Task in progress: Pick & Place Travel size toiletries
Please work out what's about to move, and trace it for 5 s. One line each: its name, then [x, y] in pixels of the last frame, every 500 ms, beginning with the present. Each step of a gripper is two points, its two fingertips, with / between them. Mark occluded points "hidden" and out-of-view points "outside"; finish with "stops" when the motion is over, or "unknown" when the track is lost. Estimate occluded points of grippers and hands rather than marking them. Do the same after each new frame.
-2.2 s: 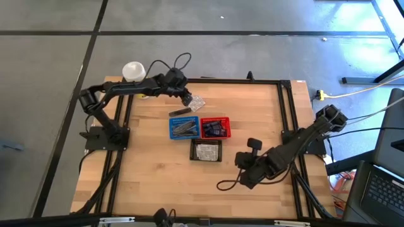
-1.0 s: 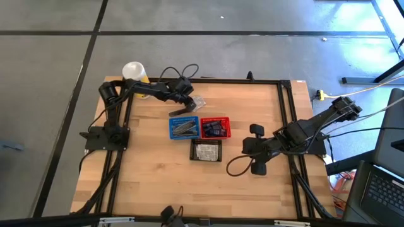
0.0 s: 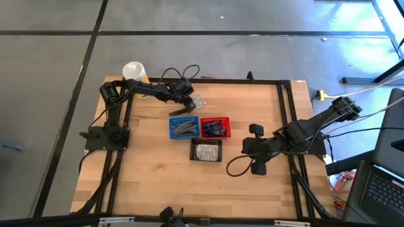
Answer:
clear plastic toiletry packet: [197, 103] [195, 99] [199, 96] [203, 104] [205, 125] [206, 149] stops
robot's left gripper: [190, 99]/[192, 102] [191, 100]/[191, 100] [193, 97]/[193, 97] [198, 97]/[198, 97] [199, 126]/[199, 126] [201, 144]/[201, 144] [200, 148]/[200, 148] [204, 144]/[203, 148] [204, 138]/[203, 142] [204, 125]/[204, 128] [207, 112]/[208, 115]

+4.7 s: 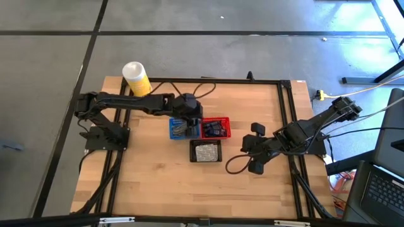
robot's left gripper: [203, 119]/[203, 122] [213, 111]/[213, 113] [221, 117]/[221, 118] [199, 111]/[199, 111] [179, 95]/[180, 97] [169, 95]/[173, 100] [165, 98]/[169, 102] [169, 102]/[172, 106] [171, 102]/[173, 107] [168, 101]/[169, 106] [165, 111]/[164, 116]
robot's right gripper: [241, 151]/[241, 150] [241, 151]/[241, 150] [241, 151]/[241, 150] [241, 151]/[241, 150] [239, 145]/[239, 144] stops

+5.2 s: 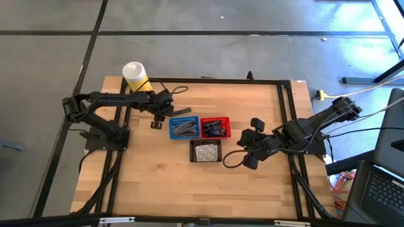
robot's left gripper: [166, 112]/[165, 117] [171, 112]/[170, 117] [169, 113]/[168, 118] [171, 112]/[170, 117] [172, 111]/[171, 116] [169, 113]/[168, 117] [171, 112]/[171, 116] [167, 112]/[166, 114] [181, 107]/[180, 109] [182, 112]/[182, 114] [175, 112]/[175, 114]

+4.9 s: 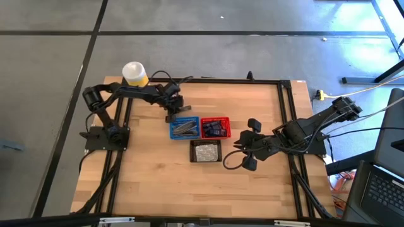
slim dark gray packet: [181, 110] [169, 112] [164, 117] [162, 123] [159, 128] [155, 128] stops
robot's left gripper: [177, 112]/[177, 114] [166, 114]/[166, 117] [161, 120]/[161, 122] [161, 125]/[162, 128] [160, 132]/[160, 134] [154, 128]/[154, 130] [155, 131]/[155, 132] [154, 125]/[156, 129] [154, 117]/[157, 123] [153, 116]/[156, 122] [140, 128]/[145, 133]
robot's right gripper: [234, 146]/[235, 143] [235, 147]/[235, 144] [243, 135]/[244, 135] [251, 127]/[251, 126] [257, 130]/[257, 130] [257, 127]/[258, 125] [258, 141]/[259, 137] stops

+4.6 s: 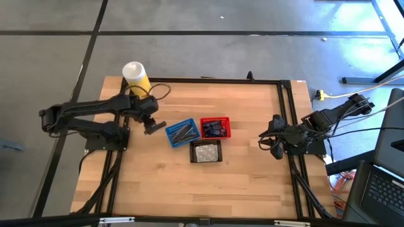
robot's left gripper: [150, 117]/[154, 123] [144, 129]/[148, 133] [154, 127]/[158, 133] [148, 126]/[154, 133] [146, 128]/[152, 135] [147, 130]/[151, 134] [147, 130]/[150, 133] [146, 131]/[149, 133] [147, 131]/[147, 131] [146, 128]/[146, 128] [155, 120]/[155, 120]

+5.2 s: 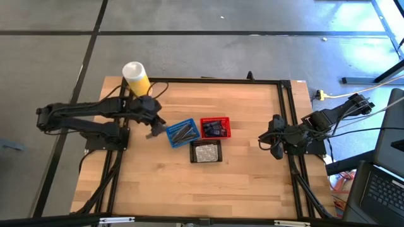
robot's left gripper: [164, 122]/[164, 122] [158, 128]/[158, 129] [146, 126]/[149, 131] [146, 128]/[149, 133] [147, 129]/[152, 136] [146, 131]/[151, 139] [146, 132]/[151, 139] [146, 134]/[149, 138] [147, 135]/[149, 138] stops

